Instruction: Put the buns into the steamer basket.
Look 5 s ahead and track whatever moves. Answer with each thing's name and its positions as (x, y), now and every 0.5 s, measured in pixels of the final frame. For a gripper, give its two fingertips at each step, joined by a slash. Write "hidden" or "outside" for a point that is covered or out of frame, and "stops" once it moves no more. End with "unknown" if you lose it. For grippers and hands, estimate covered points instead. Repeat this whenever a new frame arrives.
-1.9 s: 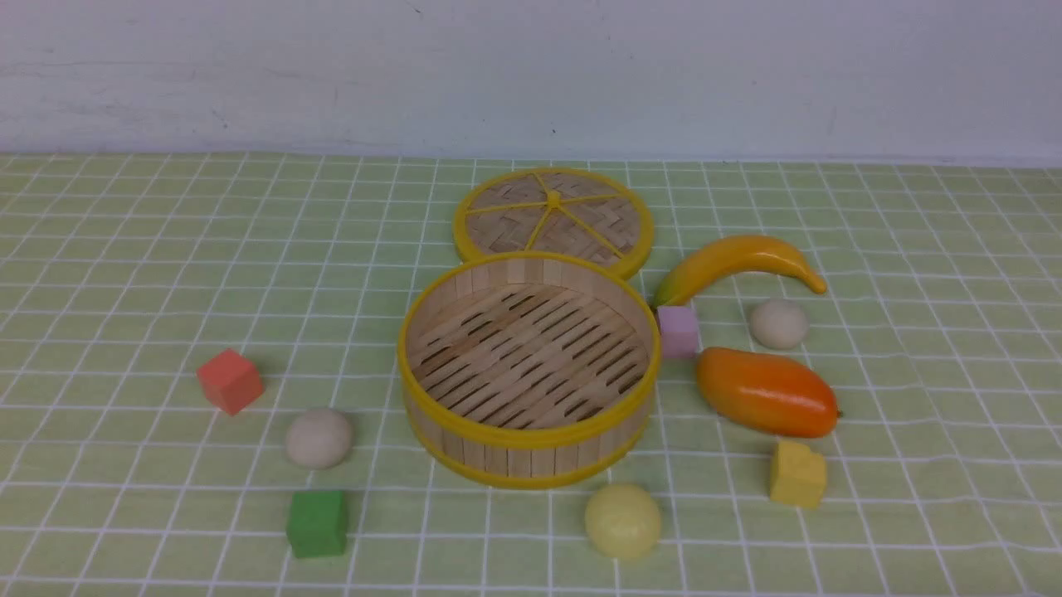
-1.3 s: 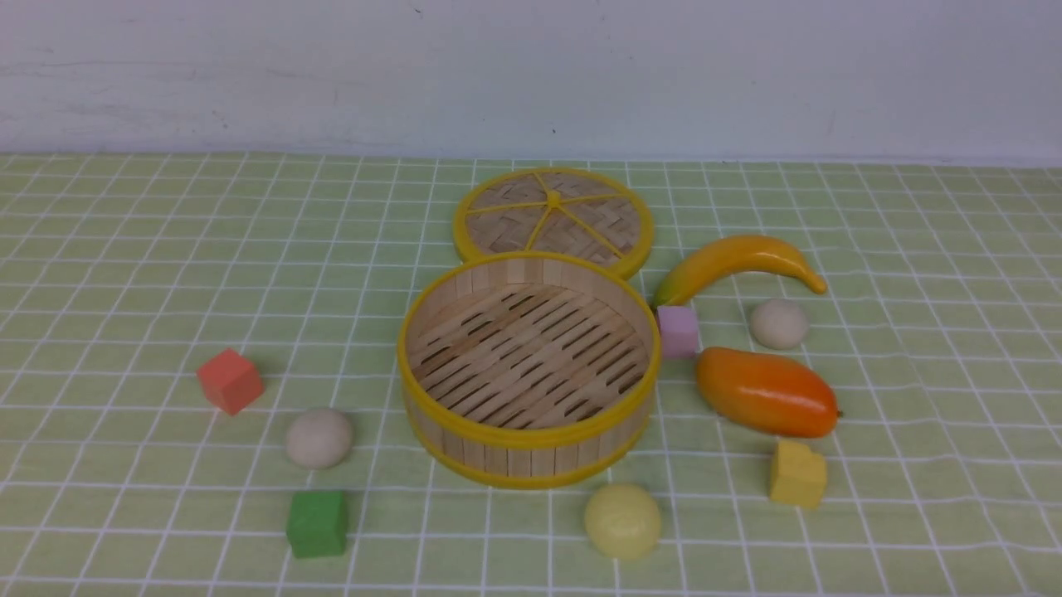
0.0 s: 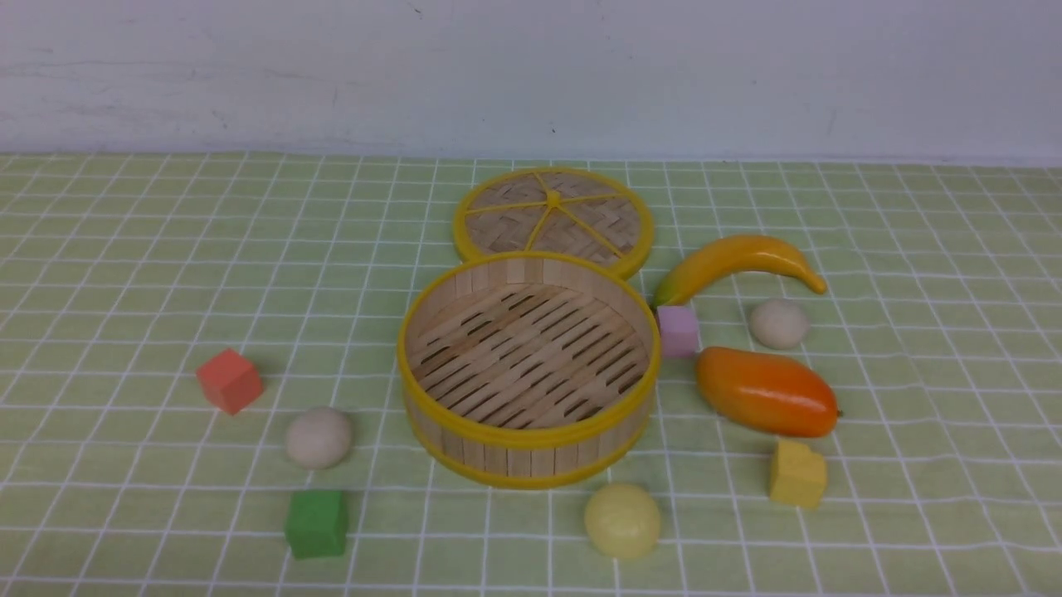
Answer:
white bun: (319, 438) (319, 438) (319, 438) (319, 438) (319, 438) (318, 437) (343, 404) (470, 328) (472, 353) (472, 369) (471, 370)
robot's left gripper: outside outside (75, 343)/(117, 327) (233, 374)/(270, 369) (300, 405)/(334, 405) (313, 427)/(335, 428) (322, 371)/(322, 371) (480, 316)/(481, 316) (426, 345)/(467, 342) (60, 18)/(137, 14) outside

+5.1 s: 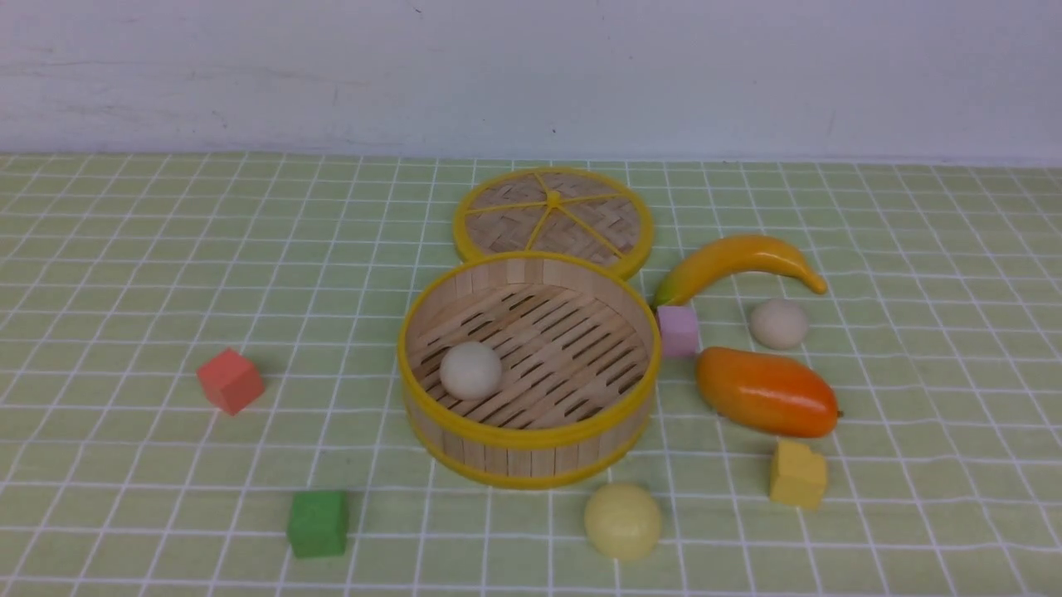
robot's right gripper: outside outside outside outside outside outside outside outside (1014, 325)/(1054, 324) (688, 456)/(715, 446) (622, 486)/(652, 474)

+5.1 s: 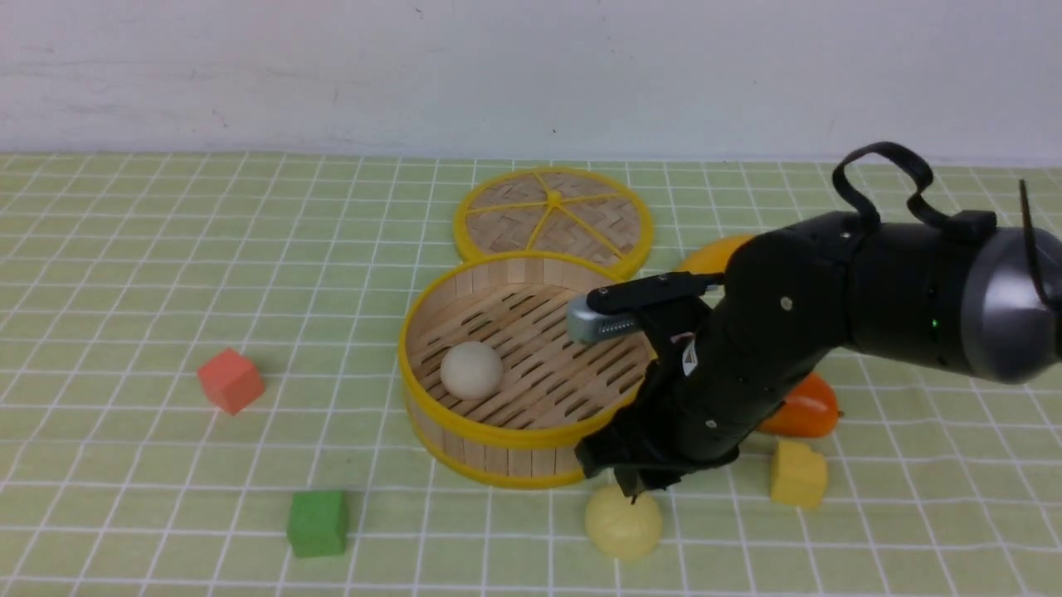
yellow bun: (622, 521) (620, 489) (619, 457) (610, 421) (581, 381) stops
white bun: (778, 323) (778, 323) (778, 323) (778, 323) (778, 323) (778, 323) (778, 323) (778, 323) (774, 316) (742, 288) (661, 295)
robot's right gripper: (620, 484)/(651, 472) (614, 507)/(643, 496) (626, 515)/(630, 514) (608, 359)/(610, 358) (576, 374)/(582, 371) (546, 352)/(603, 332) (749, 271)/(810, 273) (759, 292)/(798, 294) (767, 310)/(796, 311) (731, 236)/(734, 236) (565, 276)/(575, 275)

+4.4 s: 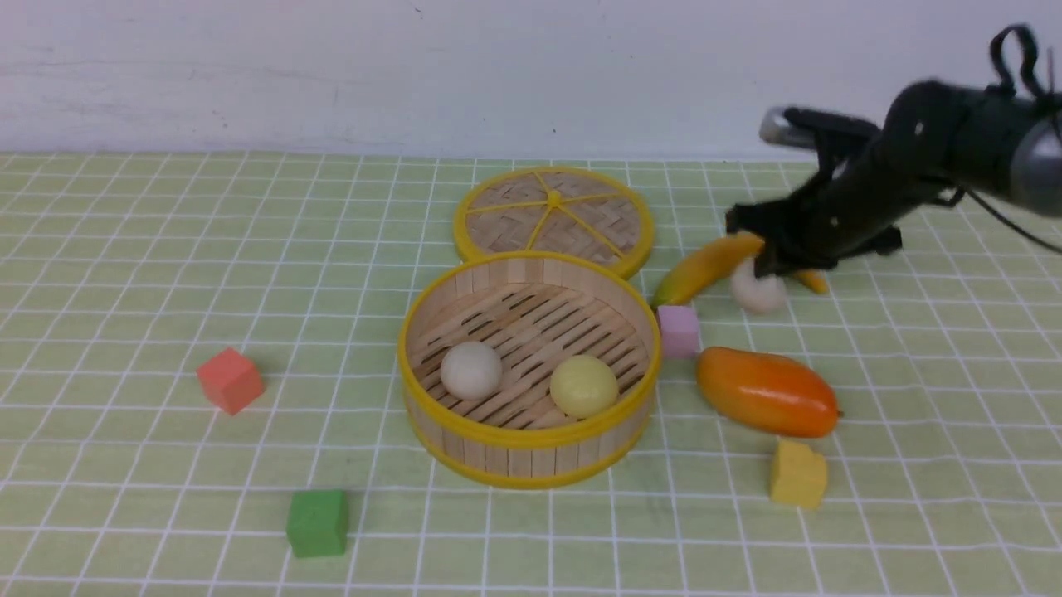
white bun: (758, 287) (677, 294) (597, 301) (564, 303) stops
robot's right gripper: (762, 273)/(765, 273) (567, 269)/(573, 268) (560, 271)/(601, 266) (776, 126)/(799, 124) outside outside outside outside stops

